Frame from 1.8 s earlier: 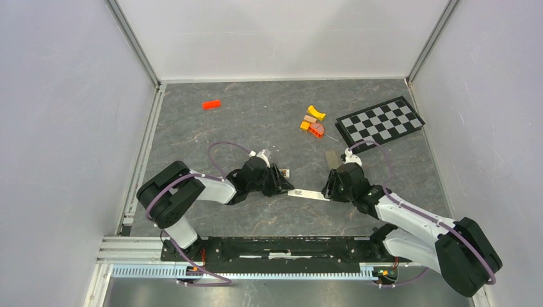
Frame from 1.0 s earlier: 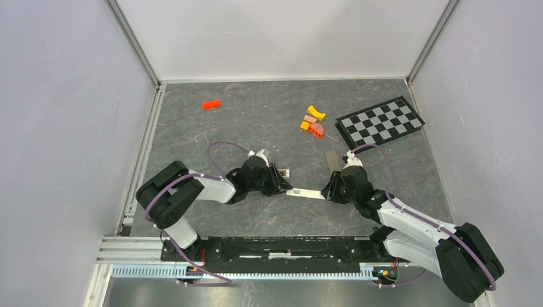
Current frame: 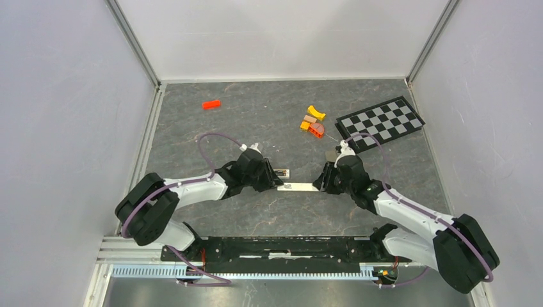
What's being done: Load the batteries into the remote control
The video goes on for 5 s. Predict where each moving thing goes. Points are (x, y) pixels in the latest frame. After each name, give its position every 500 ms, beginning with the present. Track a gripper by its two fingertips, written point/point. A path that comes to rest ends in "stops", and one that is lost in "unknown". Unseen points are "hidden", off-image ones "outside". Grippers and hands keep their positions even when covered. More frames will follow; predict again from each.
white remote control: (299, 187) (285, 178) (276, 174) (272, 173) stops
robot's left gripper: (278, 185)/(283, 183) (268, 174)/(272, 172) (258, 170)/(263, 167) (254, 171)/(260, 168) (252, 171)/(258, 168) (252, 171)/(257, 168) (251, 171)/(256, 169) (251, 171)/(256, 169) (251, 171)/(256, 169) (247, 170)/(256, 166) (240, 166)/(255, 158)
robot's right gripper: (313, 184)/(319, 185) (303, 174)/(309, 174) (293, 172)/(298, 173) (289, 168)/(294, 168) (288, 169)/(299, 170) (286, 175)/(296, 176) (288, 174)/(297, 176) (287, 171)/(292, 173) stops

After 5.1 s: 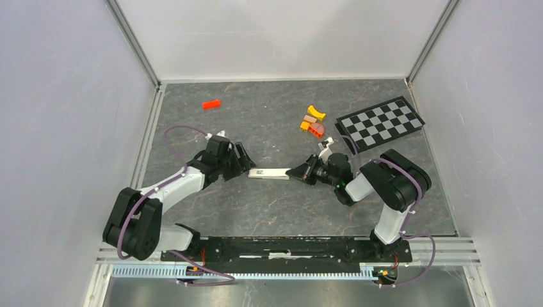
robot's left gripper: (240, 172)/(255, 165) (241, 174)/(255, 167) (242, 174)/(254, 168) (243, 176)/(253, 171) (245, 174)/(253, 171) (246, 174)/(254, 170) (248, 173)/(254, 169) (250, 172)/(254, 169) stops
robot's right gripper: (287, 173)/(287, 173) (287, 174)/(287, 174) (286, 173)/(286, 173) (288, 172)/(288, 172) (290, 171)/(291, 171) (290, 170)/(300, 173) (285, 170)/(293, 170) (289, 170)/(298, 170) (292, 171)/(295, 171) (290, 171)/(290, 171) (288, 170)/(288, 170)

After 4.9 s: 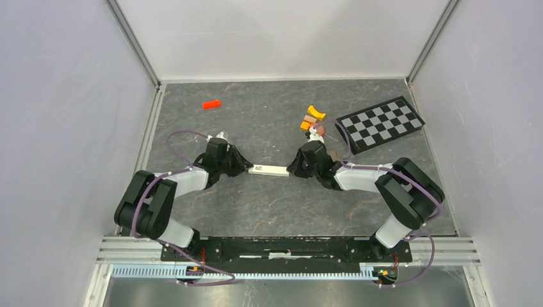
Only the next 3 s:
white remote control: (269, 170) (270, 170) (270, 170) (272, 166) (308, 164) (314, 163) (314, 163)
robot's left gripper: (250, 169)/(253, 167) (243, 162)/(254, 156) (218, 152)/(238, 143) (209, 158)/(231, 151) (215, 164)/(237, 158) (214, 172)/(235, 166) (187, 176)/(210, 171)
robot's right gripper: (288, 170)/(288, 170) (287, 170)/(301, 166) (269, 177)/(278, 161) (272, 170)/(276, 164) (308, 165)/(313, 164) (310, 163)/(328, 161) (353, 141)/(380, 143)

